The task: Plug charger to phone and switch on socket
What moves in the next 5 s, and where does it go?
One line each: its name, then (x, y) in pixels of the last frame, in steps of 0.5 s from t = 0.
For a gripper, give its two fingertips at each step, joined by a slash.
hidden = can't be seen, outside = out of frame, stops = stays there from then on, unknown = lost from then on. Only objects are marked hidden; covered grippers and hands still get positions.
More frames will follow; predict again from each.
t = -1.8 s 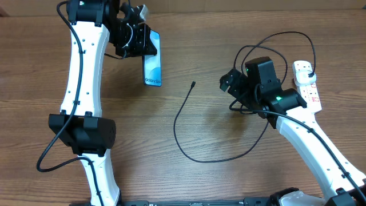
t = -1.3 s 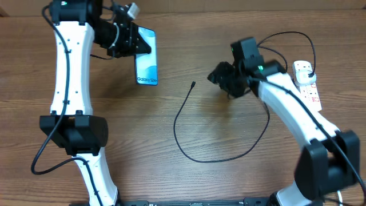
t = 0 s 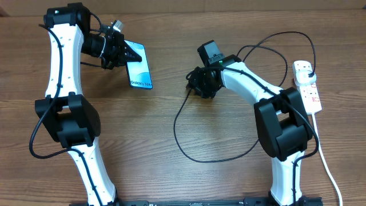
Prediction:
blue Galaxy smartphone: (138, 65) (138, 65) (138, 65) (142, 65) (153, 65) (163, 66) (172, 65) (178, 61) (185, 58) stops
black charger cable plug: (193, 85) (191, 85) (189, 85) (190, 86) (196, 90) (201, 93) (202, 94) (197, 95) (193, 95) (190, 96) (188, 97)
robot's left gripper: (140, 59)/(141, 59) (140, 59)/(141, 59) (140, 59)/(141, 59) (139, 60)/(140, 60) (148, 58)/(148, 58) (165, 60)/(165, 60) (177, 53)/(177, 53) (179, 45)/(179, 45) (190, 49)/(190, 49) stops
robot's right gripper: (188, 88)/(196, 93) (186, 88)/(192, 92) (188, 88)/(188, 88) (189, 90)/(189, 90) (189, 76)/(189, 76) (199, 89)/(199, 89) (199, 109)/(199, 109) (189, 104)/(189, 104) (189, 103)/(189, 103) (190, 104)/(190, 104) (186, 106)/(186, 106)

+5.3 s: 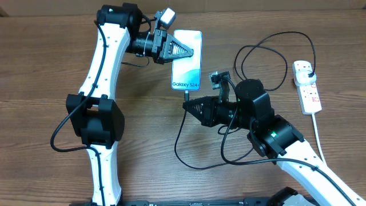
blue Galaxy smartphone: (186, 60) (186, 60) (190, 62) (190, 62) (190, 63) (191, 65) (194, 66) (190, 69) (181, 74) (172, 83) (168, 87)
black charger cable plug: (186, 96) (186, 96) (188, 97) (188, 97) (188, 97) (188, 98) (189, 98) (185, 100) (179, 102) (173, 108) (169, 111)
robot's left gripper: (192, 52)/(192, 51) (192, 52)/(192, 52) (196, 54)/(196, 53) (196, 55)/(196, 55) (196, 55)/(196, 55) (198, 57)/(198, 57) (201, 59)/(201, 59) (195, 63)/(195, 63) (183, 66)/(183, 66) (175, 80)/(175, 80) (170, 84)/(170, 84)
robot's right gripper: (185, 104)/(185, 104) (185, 104)/(185, 104) (185, 104)/(185, 104) (186, 104)/(186, 104) (185, 103)/(185, 103) (186, 104)/(186, 104) (186, 103)/(189, 102) (186, 107)/(193, 106) (188, 110)/(196, 109) stops

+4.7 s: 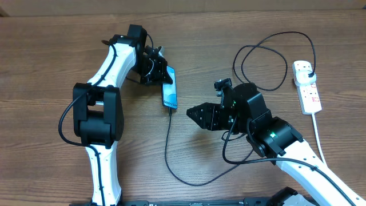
blue Galaxy smartphone: (169, 86) (168, 87) (167, 89) (169, 94) stops
black charger cable plug: (170, 111) (169, 112) (169, 113) (171, 118) (171, 119) stops
robot's left gripper: (171, 82)/(171, 82) (169, 84)/(169, 84) (169, 84)/(169, 84) (171, 89)/(171, 89) (168, 92)/(172, 90) (164, 92)/(171, 90) (159, 92)/(168, 90) (155, 92)/(164, 90) (142, 91)/(151, 91) (139, 34)/(149, 33) (136, 22)/(167, 20)
robot's right gripper: (189, 112)/(197, 111) (189, 112)/(197, 111) (189, 112)/(197, 111) (189, 112)/(197, 111) (189, 112)/(198, 111) (189, 112)/(198, 111) (189, 112)/(198, 111) (189, 113)/(198, 112) (190, 114)/(199, 114) (194, 117)/(204, 117) (222, 108)/(229, 110)

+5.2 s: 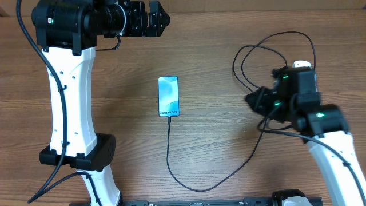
robot's right gripper: (247, 98)/(250, 99) (298, 79)/(298, 79) (330, 74)/(330, 74) (341, 77)/(342, 77) (331, 85)/(331, 85) (316, 87)/(316, 87) (319, 85)/(319, 85) (316, 84)/(316, 84) (315, 85)/(315, 85) stops

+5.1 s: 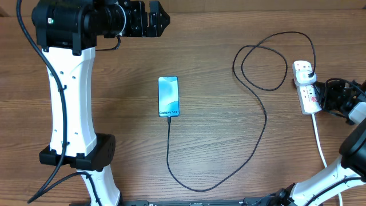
robot's right gripper: (314, 86)/(314, 86) (313, 86)/(313, 86) (313, 86)/(313, 86) (305, 87)/(305, 87) (313, 89)/(313, 89) (351, 74)/(351, 74) (322, 51)/(322, 51) (281, 52)/(281, 52) (276, 63)/(276, 63) (285, 85)/(285, 85) (295, 74)/(295, 74)

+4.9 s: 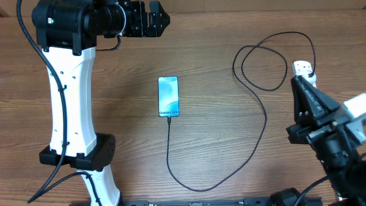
robot's right gripper: (293, 75)/(293, 75) (320, 109)/(320, 109) (309, 118)/(309, 118) (276, 114)/(276, 114) (265, 123)/(265, 123) (258, 126)/(269, 125) (249, 126)/(277, 125) (249, 128)/(277, 126) (249, 129)/(277, 128) (246, 129)/(274, 127) (248, 125)/(277, 121)

